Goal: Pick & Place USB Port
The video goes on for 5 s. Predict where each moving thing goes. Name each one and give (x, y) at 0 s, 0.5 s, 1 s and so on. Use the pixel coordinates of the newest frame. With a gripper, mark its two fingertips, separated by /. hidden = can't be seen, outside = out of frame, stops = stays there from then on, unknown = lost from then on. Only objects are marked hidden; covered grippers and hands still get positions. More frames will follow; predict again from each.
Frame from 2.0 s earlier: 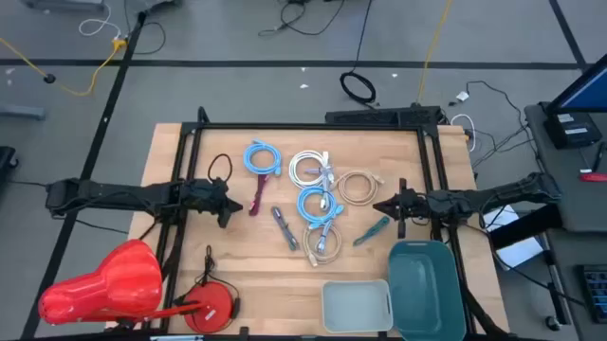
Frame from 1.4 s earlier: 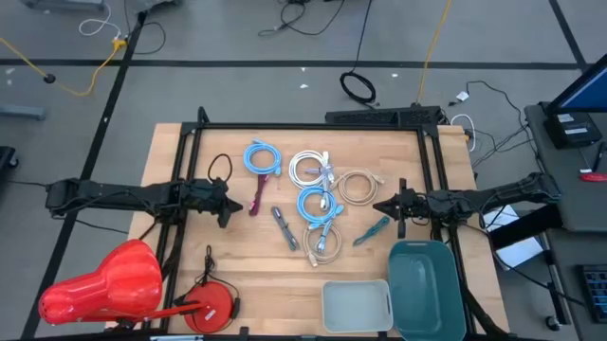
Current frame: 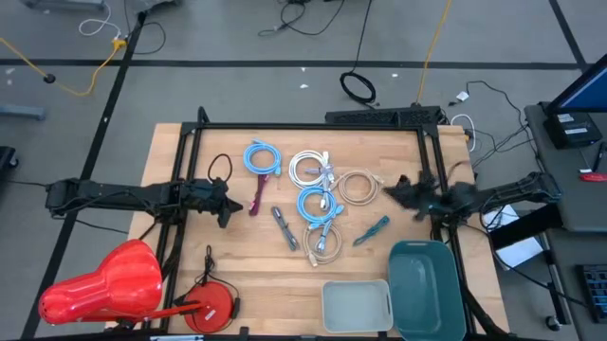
robot's left gripper: (243, 208)/(243, 209) (243, 208)/(243, 209) (243, 208)/(243, 209) (242, 165)/(241, 165) (223, 150)/(221, 150) (250, 141)/(251, 142) (238, 161)/(251, 167) (237, 159)/(256, 161) (239, 158)/(258, 154) (241, 171)/(259, 166) (249, 168)/(251, 167)
robot's right gripper: (380, 191)/(380, 191) (424, 139)/(424, 139) (368, 172)/(368, 172) (351, 174)/(351, 174) (354, 169)/(354, 169) (353, 175)/(353, 175) (348, 180)/(347, 179) (347, 186)/(345, 182) (351, 206)/(346, 200) (352, 208)/(347, 202) (357, 207)/(351, 202)

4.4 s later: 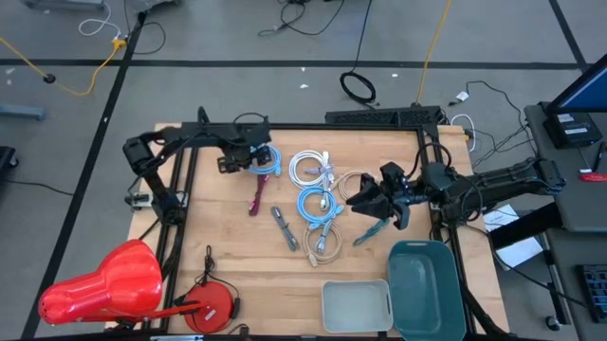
light blue coiled cable: (263, 157) (271, 155) (280, 153) (295, 159) (313, 175) (309, 178) (308, 180) (313, 182) (319, 183) (320, 186) (341, 238)
robot's left gripper: (239, 171)/(257, 167) (244, 170)/(252, 167) (258, 152)/(259, 152) (285, 164)/(286, 164) (307, 175)/(309, 176) (295, 174)/(297, 175) (293, 178)/(295, 179) (299, 179)/(301, 179) (311, 179)/(313, 179) (307, 178)/(310, 179) (271, 174)/(278, 179)
robot's right gripper: (351, 207)/(346, 202) (356, 208)/(350, 202) (353, 208)/(349, 203) (342, 185)/(341, 182) (329, 188)/(328, 185) (328, 195)/(327, 192) (327, 188)/(328, 185) (327, 187)/(328, 184) (327, 187)/(328, 184) (329, 194)/(329, 194) (359, 245)/(358, 245)

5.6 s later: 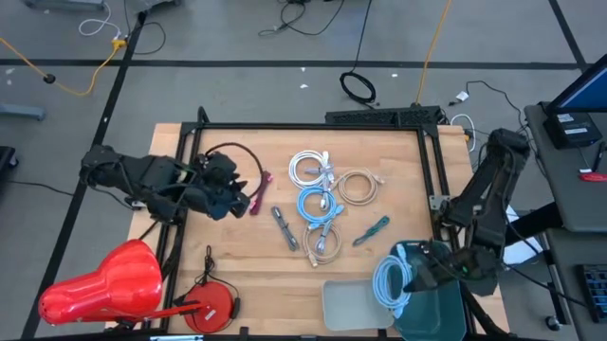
light blue coiled cable: (392, 281) (414, 278) (432, 280) (436, 284) (427, 289) (417, 293) (413, 296) stops
robot's left gripper: (240, 175)/(247, 181) (239, 176)/(246, 183) (237, 190)/(244, 196) (238, 194)/(245, 200) (239, 195)/(246, 200) (239, 195)/(246, 200) (243, 195)/(250, 200) (255, 195)/(262, 201) (260, 197)/(267, 200) (266, 198)/(273, 202) (266, 202)/(273, 206)
robot's right gripper: (405, 290)/(405, 290) (417, 291)/(418, 291) (439, 295)/(440, 295) (443, 296)/(445, 296) (439, 297)/(449, 291) (423, 284)/(433, 280) (402, 250)/(411, 245) (381, 213)/(388, 205) (388, 229)/(388, 219) (378, 232)/(377, 222) (369, 234)/(367, 224)

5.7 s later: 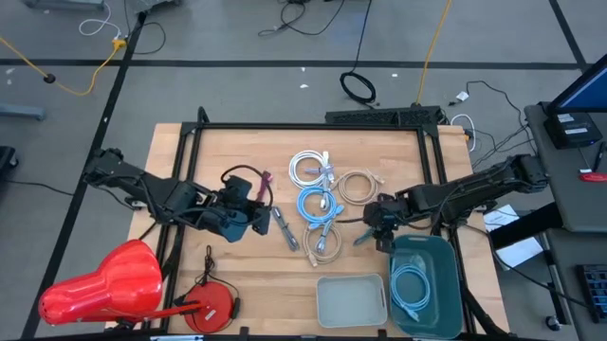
teal bundled USB cable: (372, 231) (372, 231) (372, 231) (371, 233) (369, 235) (362, 229) (331, 212) (316, 217) (326, 212) (336, 206) (337, 206)
robot's left gripper: (265, 203)/(272, 207) (265, 196)/(273, 200) (266, 196)/(272, 201) (266, 201)/(271, 209) (262, 201)/(266, 209) (261, 202)/(266, 210) (242, 185)/(250, 191) (230, 174)/(238, 179) (276, 189)/(282, 195) (327, 214)/(327, 222) (335, 213)/(330, 227)
robot's right gripper: (372, 236)/(372, 226) (369, 234)/(377, 230) (370, 232)/(379, 230) (375, 227)/(385, 228) (374, 227)/(381, 228) (365, 220)/(365, 220) (331, 202)/(331, 202) (316, 204)/(316, 204) (322, 214)/(322, 214) (342, 189)/(342, 189) (343, 194)/(343, 194)

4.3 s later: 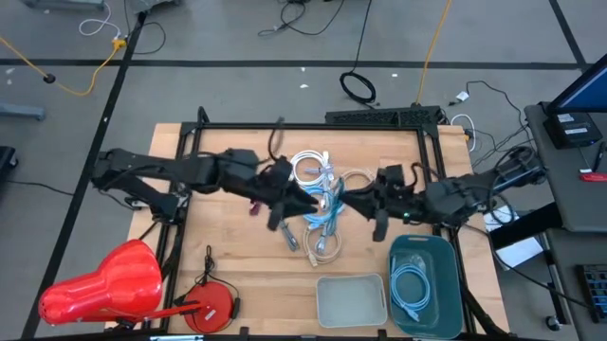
teal bundled USB cable: (335, 207) (337, 206) (336, 208) (334, 209) (334, 208) (335, 228) (336, 253) (343, 274) (346, 281) (347, 284) (349, 287)
robot's left gripper: (318, 206)/(317, 213) (334, 214)/(331, 226) (337, 207)/(334, 220) (336, 209)/(335, 218) (336, 210)/(336, 211) (330, 225)/(330, 226) (323, 258)/(323, 259) (345, 276)/(345, 277) (341, 284)/(341, 286) (342, 288)/(342, 290) (346, 289)/(346, 290)
robot's right gripper: (339, 194)/(339, 194) (342, 193)/(342, 193) (338, 199)/(338, 199) (337, 197)/(337, 197) (336, 197)/(336, 196) (362, 219)/(358, 209) (404, 216)/(398, 204) (398, 211)/(396, 201) (395, 205)/(396, 196) stops

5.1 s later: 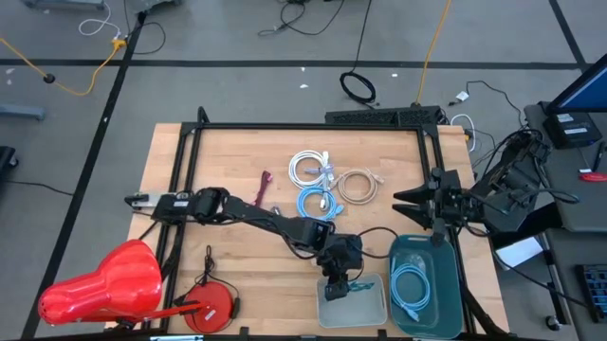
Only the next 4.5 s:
robot's left gripper: (347, 290)/(347, 291) (346, 287)/(346, 288) (344, 289)/(344, 290) (343, 285)/(344, 291) (348, 263)/(348, 270) (309, 210)/(311, 217) (265, 202)/(269, 208) (250, 203)/(253, 208) (252, 206)/(255, 211) (252, 210)/(254, 215)
robot's right gripper: (393, 205)/(394, 197) (391, 207)/(392, 198) (391, 207)/(392, 198) (391, 207)/(392, 198) (391, 207)/(392, 198) (374, 205)/(377, 197) (332, 203)/(336, 197) (346, 163)/(352, 159) (352, 175)/(357, 171) (349, 175)/(351, 168)

